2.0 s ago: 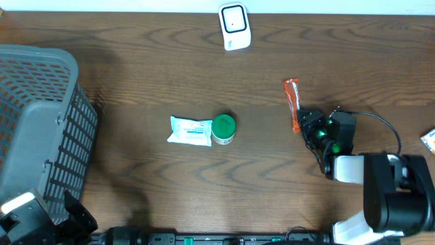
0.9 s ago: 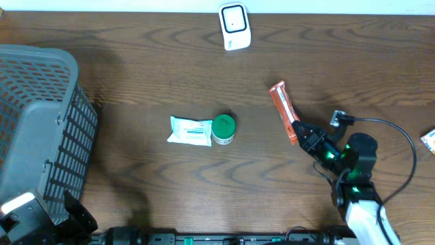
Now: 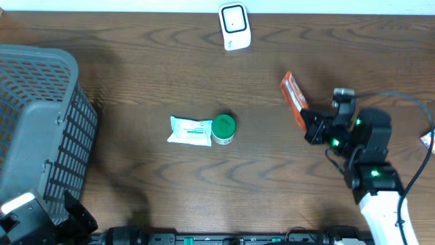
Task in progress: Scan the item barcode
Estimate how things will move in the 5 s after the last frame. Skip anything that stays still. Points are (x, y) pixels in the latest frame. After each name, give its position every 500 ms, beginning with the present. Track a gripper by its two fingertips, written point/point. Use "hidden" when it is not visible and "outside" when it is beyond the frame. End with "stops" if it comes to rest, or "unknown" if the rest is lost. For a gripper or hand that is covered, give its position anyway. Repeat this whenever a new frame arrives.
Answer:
red candy bar: (295, 101) (295, 66) (289, 37) (283, 8) hidden (248, 14) (236, 30) hidden hidden hidden (412, 129)
robot's right gripper: (303, 110)/(303, 110) (316, 65)/(316, 65) (306, 28)/(306, 28) (290, 8)/(290, 8) outside (246, 26)/(246, 26) (233, 46)/(233, 46) (249, 43)/(249, 43) (399, 37)/(399, 37) outside (409, 89)/outside

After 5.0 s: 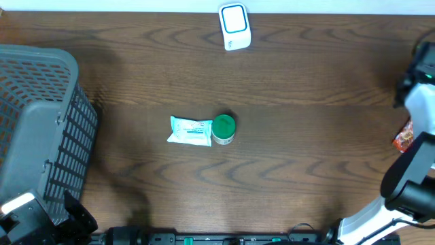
white jar with green lid: (224, 129) (224, 129) (224, 129) (224, 129) (224, 129) (224, 129) (229, 106) (233, 71) hidden hidden hidden
robot's right gripper: (414, 93)/outside (266, 83)/(298, 90) (206, 94)/(239, 97) (208, 116)/(240, 116) (207, 129)/(239, 126) (213, 137)/(236, 134) (216, 115)/(237, 113) (222, 41)/(244, 36) outside (224, 4)/(244, 0) (221, 18)/(240, 15)

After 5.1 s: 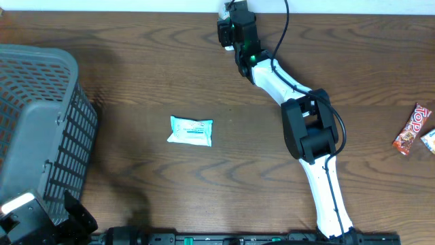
red candy bar: (412, 129) (412, 129) (412, 129) (413, 129) (417, 134) (420, 137) stops
white jar with green lid: hidden hidden hidden (378, 88) (396, 113) (408, 128) stops
robot's right gripper: (221, 18)/(239, 14) (234, 27)/(253, 22) (344, 52)/(370, 56) (363, 87)/(384, 95) (383, 116)/(402, 129) (419, 75)/outside (251, 44)/(283, 35) (192, 125)/(216, 107) (168, 142)/(190, 118) (169, 143)/(192, 122) (172, 141)/(190, 126)

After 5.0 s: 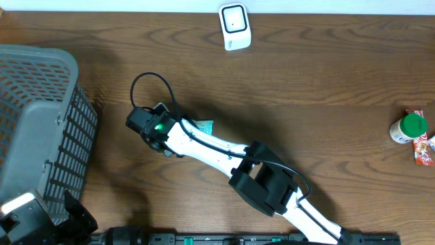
light teal wipes pack: (191, 131) (196, 130) (200, 129) (200, 129) (200, 129) (198, 129) (186, 124) (207, 120) (207, 120) (207, 119) hidden
robot's right gripper: (172, 141)/(190, 126) (190, 135)/(190, 135) (177, 135)/(201, 115) (221, 101)/(249, 105) (216, 120)/(236, 129) (194, 132)/(214, 140) (206, 131)/(206, 131) (254, 110)/(265, 108) (204, 129)/(233, 122) (211, 126)/(225, 123) (244, 127)/(244, 127)

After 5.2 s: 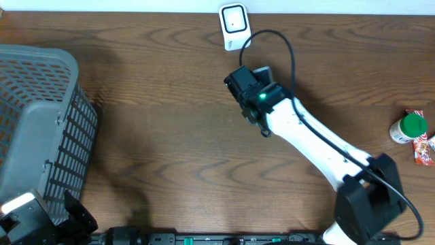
light teal wipes pack: hidden (269, 93) (227, 128) (221, 133) (221, 133) (221, 134) (225, 141) (228, 146) (225, 146) (223, 146) (221, 146)
robot's right gripper: (274, 104)/(274, 104) (282, 100)/(282, 100) (228, 149)/(229, 141) (219, 157)/(220, 154) (230, 125)/(230, 125) (218, 131)/(218, 131) (221, 145)/(221, 145) (224, 136)/(224, 136) (244, 133)/(244, 133) (220, 120)/(220, 120) (201, 129)/(201, 129)

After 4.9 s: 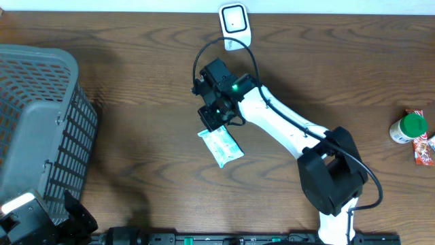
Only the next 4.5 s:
light teal wipes pack: (221, 146) (221, 146) (227, 134) (228, 132) (228, 132) (228, 132) (229, 133) (231, 133) (233, 118) (237, 127)
robot's right gripper: (206, 122)/(206, 122) (208, 165)/(208, 165) (235, 144)/(248, 140) (229, 127)/(254, 112) (231, 126)/(248, 107) (229, 134)/(237, 125) (231, 141)/(247, 122) (238, 136)/(239, 135) (246, 125)/(247, 125) (243, 128)/(245, 127)

